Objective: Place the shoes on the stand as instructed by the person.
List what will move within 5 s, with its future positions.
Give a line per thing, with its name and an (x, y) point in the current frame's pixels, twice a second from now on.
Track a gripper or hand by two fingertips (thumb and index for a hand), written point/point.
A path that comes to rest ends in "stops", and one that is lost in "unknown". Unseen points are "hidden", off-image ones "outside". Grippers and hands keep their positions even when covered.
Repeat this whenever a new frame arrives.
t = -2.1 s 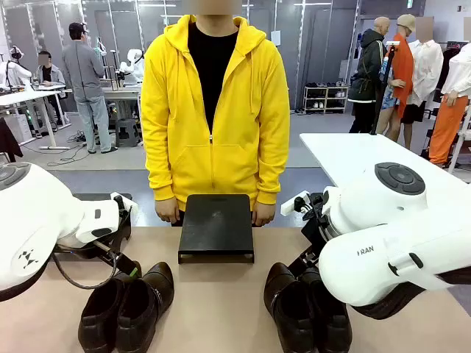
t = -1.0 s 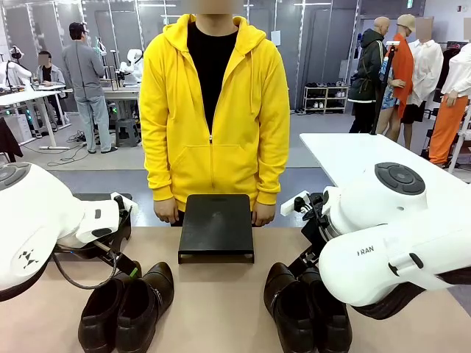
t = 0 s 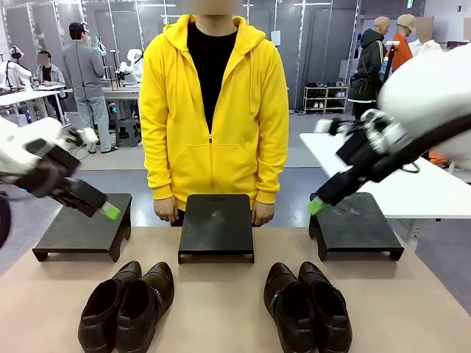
hand on the left: (177, 218)/(173, 221) (178, 218)/(174, 221) (180, 218)/(176, 221) (186, 216)/(181, 219) (178, 196)/(171, 200) (128, 147)/(117, 143) (106, 143)/(90, 141) (118, 175)/(94, 187) (118, 178)/(93, 192) (123, 174)/(99, 187) (124, 171)/(101, 183)
hand on the right: (252, 221)/(257, 225) (252, 221)/(257, 224) (253, 221)/(258, 224) (260, 220)/(264, 223) (265, 221)/(269, 225) (256, 222)/(260, 226) (249, 221)/(253, 226) (249, 220)/(253, 225) (249, 221)/(253, 225) (259, 223)/(263, 226) (263, 224)/(267, 227)
robot's left gripper: (115, 216)/(95, 213) (9, 196)/(9, 214) outside outside outside outside outside outside outside (27, 205)/outside (79, 240)/(36, 237)
robot's right gripper: (330, 204)/(311, 209) (411, 193)/(412, 175) outside outside stops

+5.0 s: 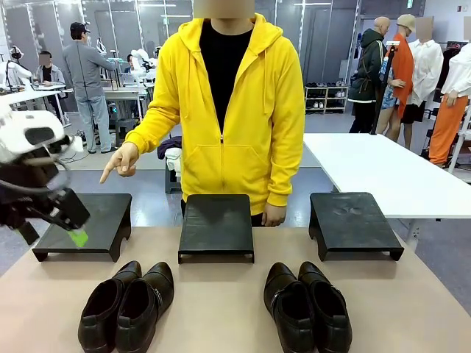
pair of black dress shoes: (126, 308) (126, 308) (126, 308) (126, 308) (126, 308) (126, 308) (125, 308) (108, 295) (79, 272) (57, 256) (57, 261)
hand on the left: (124, 171)/(101, 183) (125, 169)/(103, 182) (125, 169)/(103, 181) (127, 169)/(104, 182) (127, 169)/(104, 182) (127, 169)/(105, 182) (127, 169)/(105, 181) (128, 168)/(105, 180) (128, 167)/(106, 178) (130, 165)/(107, 177) (134, 163)/(110, 176)
robot's left gripper: (79, 240)/(36, 237) (102, 267)/(57, 269) (130, 276)/(88, 278) (138, 295)/(97, 297) (143, 302)/(103, 303) (136, 311)/(108, 311) (125, 314)/(117, 314) (121, 309)/(118, 309) (80, 275)/(76, 275) (48, 257)/(44, 257) (49, 263)/(45, 263)

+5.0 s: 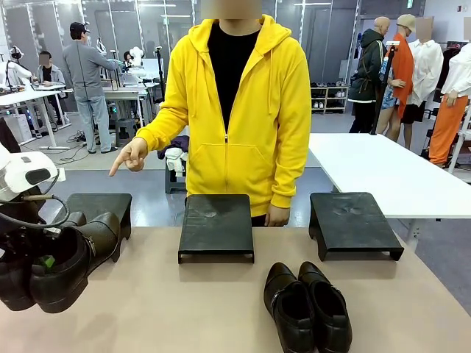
pair of black dress shoes: (57, 261) (49, 232) (65, 210) (74, 208) (80, 213) stops
hand on the left: (134, 163)/(110, 176) (135, 160)/(112, 172) (134, 154)/(110, 165) (134, 151)/(109, 161) (135, 152)/(110, 162) (134, 153)/(110, 164) (133, 154)/(109, 165) (133, 154)/(109, 165) (135, 156)/(112, 167) (148, 165)/(130, 174) (165, 188)/(161, 192)
robot's left gripper: (49, 263)/(45, 263) (44, 239)/(41, 239) (58, 215)/(55, 215) (68, 211)/(66, 211) (75, 217)/(72, 217) (77, 216)/(75, 216) (84, 216)/(65, 216) (86, 212)/(60, 212) (84, 205)/(54, 204) stops

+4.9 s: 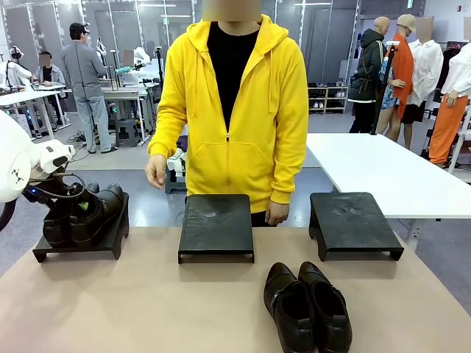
hand on the left: (161, 182)/(157, 187) (181, 209)/(178, 213) (184, 216)/(181, 220) (183, 219)/(180, 222) (183, 220)/(180, 224) (170, 215)/(166, 218) (142, 126)/(134, 125) (149, 90)/(143, 84) (184, 154)/(182, 167) (193, 171)/(193, 189) (196, 171)/(195, 188)
hand on the right: (266, 221)/(271, 225) (266, 219)/(271, 224) (265, 219)/(270, 223) (263, 220)/(268, 224) (263, 222)/(268, 225) (262, 220)/(266, 223) (252, 217)/(256, 222) (248, 214)/(252, 218) (247, 213)/(251, 218) (247, 215)/(251, 220) (248, 218)/(252, 222)
robot's left gripper: (84, 206)/(54, 205) (83, 206)/(53, 205) (50, 178)/(17, 178) outside outside outside outside stops

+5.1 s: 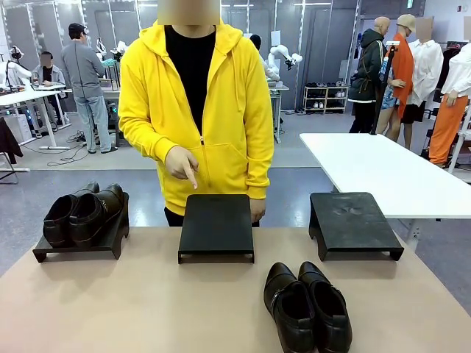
pair of black dress shoes: (308, 310) (308, 310) (308, 310) (308, 310) (308, 310) (308, 310) (308, 310) (308, 310) (308, 310) (308, 310) (309, 297)
hand on the left: (197, 171)/(196, 188) (199, 169)/(197, 187) (201, 167)/(197, 187) (204, 166)/(198, 186) (206, 166)/(201, 186) (208, 166)/(202, 186) stops
hand on the right: (248, 218)/(252, 223) (251, 218)/(255, 223) (254, 218)/(259, 222) (258, 218)/(263, 222) (260, 218)/(265, 222) stops
robot's right gripper: outside outside (458, 197)/(438, 172) (391, 211)/(356, 199) (352, 243)/(310, 239) (337, 284)/(296, 287) (333, 301)/(293, 307) (327, 308)/(288, 314) (315, 320)/(303, 321) (314, 320)/(306, 320) (314, 312)/(311, 312)

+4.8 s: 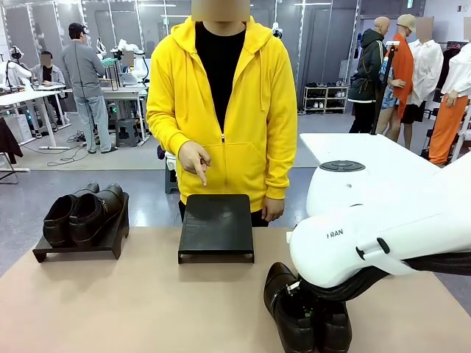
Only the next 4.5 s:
pair of black dress shoes: (308, 310) (309, 278) (310, 260) (301, 253) (279, 231) (255, 210) (233, 194) (227, 198) (221, 202) (216, 204)
hand on the left: (210, 165)/(205, 186) (210, 165)/(206, 185) (211, 163)/(207, 184) (210, 162)/(205, 182) (207, 161)/(200, 180) (201, 159)/(192, 178) (188, 157)/(182, 177) (186, 156)/(182, 177) (184, 156)/(182, 176) (182, 155)/(183, 176)
hand on the right: (262, 218)/(267, 221) (262, 218)/(268, 221) (263, 217)/(268, 221) (266, 216)/(270, 220) (269, 215)/(274, 219) (268, 214)/(272, 218) (251, 213)/(255, 217) stops
robot's right gripper: (313, 319)/(310, 319) (318, 289)/(315, 289) (314, 260)/(311, 260) (316, 267)/(312, 267) (304, 258)/(301, 258) (260, 212)/(257, 213) (228, 195)/(225, 196) (218, 200)/(215, 200) (215, 206)/(213, 206) (216, 212)/(213, 211)

